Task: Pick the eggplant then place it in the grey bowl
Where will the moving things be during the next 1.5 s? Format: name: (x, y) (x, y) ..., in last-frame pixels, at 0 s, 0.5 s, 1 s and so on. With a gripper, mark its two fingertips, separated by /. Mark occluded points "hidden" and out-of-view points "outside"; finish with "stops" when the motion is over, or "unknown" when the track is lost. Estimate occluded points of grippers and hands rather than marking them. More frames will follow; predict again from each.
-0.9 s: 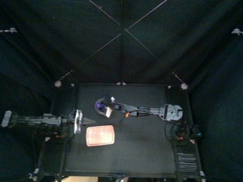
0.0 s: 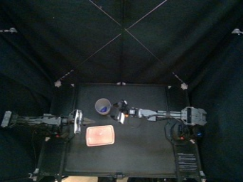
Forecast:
right gripper: (112, 105)/(110, 116) (128, 114)/(128, 124) (141, 118)/(142, 129) (147, 118)/(147, 128)

